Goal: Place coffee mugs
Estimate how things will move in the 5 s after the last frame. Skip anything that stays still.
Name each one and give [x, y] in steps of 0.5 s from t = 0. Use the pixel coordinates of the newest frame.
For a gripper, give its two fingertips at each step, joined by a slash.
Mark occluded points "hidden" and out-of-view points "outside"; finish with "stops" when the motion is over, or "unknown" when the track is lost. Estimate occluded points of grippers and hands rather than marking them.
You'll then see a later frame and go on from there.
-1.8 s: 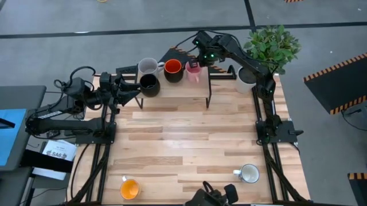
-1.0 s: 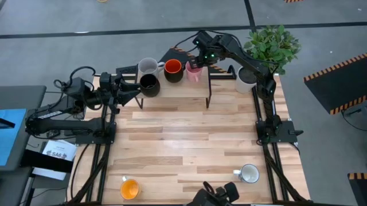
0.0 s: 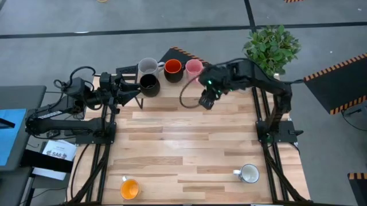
blue and white patterned mug: [248, 173] [248, 173] [248, 173] [248, 173] [248, 173] [248, 173] [245, 169] [214, 133] [183, 98] [180, 89] [181, 87]
robot's left gripper: [140, 85]/[139, 91] [140, 85]/[139, 91] [140, 85]/[140, 91] [140, 85]/[140, 91] [141, 87]/[141, 92] [141, 86]/[141, 91] [141, 85]/[141, 91] [141, 85]/[141, 91] [141, 85]/[140, 91] [141, 85]/[140, 91] [156, 89]/[157, 95]
robot's right gripper: [203, 94]/[207, 87] [215, 113]/[219, 106] [213, 117]/[217, 111] [217, 138]/[219, 132] [251, 167]/[256, 161] [250, 170]/[256, 164] [251, 167]/[252, 165] [206, 125]/[207, 125] [184, 86]/[185, 85] [186, 85]/[187, 84] [187, 84]/[187, 83]

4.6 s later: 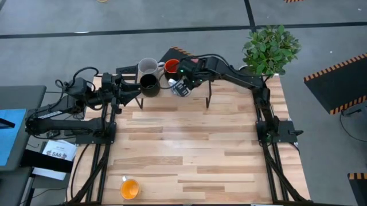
robot's left gripper: [141, 86]/[140, 91] [161, 92]/[161, 98] [170, 98]/[172, 104] [170, 98]/[172, 104] [170, 98]/[172, 104] [169, 98]/[171, 104] [173, 95]/[176, 101] [178, 91]/[180, 95] [176, 89]/[176, 89] [176, 89]/[176, 89] [174, 85]/[174, 85]
robot's right gripper: [187, 85]/[188, 84] [187, 84]/[187, 83] [187, 84]/[187, 83] [185, 84]/[187, 83] [183, 88]/[185, 87] [184, 86]/[185, 85] [184, 85]/[185, 85] [183, 84]/[185, 84] [183, 84]/[185, 84] [180, 85]/[185, 82] [178, 82]/[184, 79]

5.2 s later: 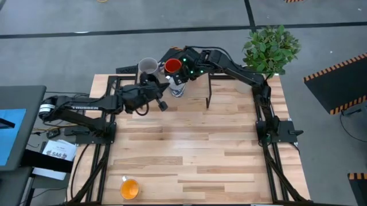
yellow mug: [131, 189] [131, 189] [131, 189] [131, 189] [131, 189] [131, 189] [131, 189] [131, 189] [138, 183] [155, 166] [197, 111]
robot's left gripper: [170, 83]/[170, 83] [159, 96]/[159, 96] [148, 103]/[148, 103] [148, 105]/[148, 105] [146, 102]/[146, 102] [148, 105]/[148, 105] [141, 149]/[138, 154] [134, 176]/[129, 183] [137, 177]/[134, 184] [155, 164]/[155, 164] [197, 100]/[197, 100]
robot's right gripper: [179, 80]/[185, 78] [189, 87]/[193, 82] [189, 106]/[189, 105] [180, 100]/[181, 99] [177, 97]/[177, 96] [189, 103]/[190, 102] [212, 118]/[213, 117] [214, 119]/[216, 118] [215, 121]/[216, 119] [226, 124]/[227, 122] [226, 117]/[227, 115]

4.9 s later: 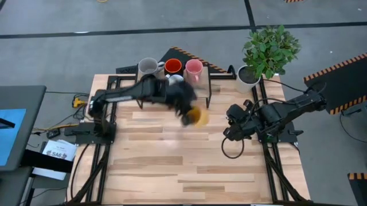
yellow mug: [197, 116] [196, 90] [198, 88] [200, 89] [200, 89] [199, 89] [198, 92] [196, 94] [195, 92] [194, 90] [194, 89]
robot's left gripper: [192, 111]/[192, 111] [193, 83]/[193, 83] [194, 80]/[194, 80] [195, 81]/[195, 81] [196, 82]/[196, 82] [195, 81]/[195, 81] [192, 85]/[192, 85] [194, 85]/[194, 85] [191, 82]/[191, 82] stops
robot's right gripper: [227, 118]/[228, 116] [221, 111]/[222, 110] [217, 107]/[219, 105] [216, 106]/[217, 104] [216, 106]/[217, 105] [216, 105]/[218, 104] [218, 104]/[219, 104] [218, 97]/[219, 97] [217, 91]/[217, 91] [219, 91]/[219, 91] [222, 96]/[222, 96]

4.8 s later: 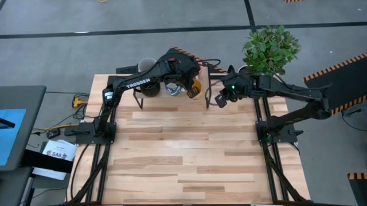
robot's left gripper: [191, 82]/[191, 82] [191, 82]/[191, 82] [191, 82]/[191, 82] [192, 82]/[192, 82] [193, 81]/[194, 82] [194, 79]/[195, 82] [195, 76]/[198, 80] [195, 69]/[198, 74] [191, 63]/[194, 68] [193, 84]/[193, 84] [185, 94]/[185, 94]
robot's right gripper: [219, 92]/[219, 92] [223, 93]/[223, 93] [208, 94]/[208, 94] [198, 89]/[198, 89] [199, 87]/[199, 87] [201, 83]/[201, 83] [201, 81]/[201, 81] [201, 80]/[201, 80] [205, 77]/[205, 77] [211, 83]/[211, 83] [210, 90]/[210, 90]

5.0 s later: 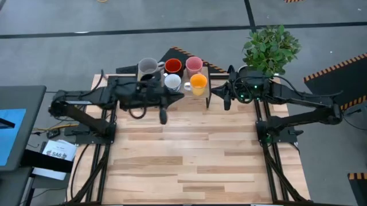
robot's left gripper: [185, 94]/[185, 94] [162, 102]/[162, 102] [147, 99]/[147, 99] [141, 98]/[141, 98] [143, 107]/[143, 107] [133, 109]/[133, 109] [132, 110]/[132, 110] [139, 114]/[139, 114] [145, 125]/[145, 125] stops
robot's right gripper: [210, 90]/[210, 90] [210, 90]/[210, 90] [210, 78]/[210, 78] [214, 66]/[214, 66] [209, 87]/[209, 87] [209, 91]/[209, 91] [209, 92]/[209, 92] [209, 94]/[209, 94] [209, 97]/[209, 97] [209, 97]/[209, 97] [212, 90]/[212, 90]

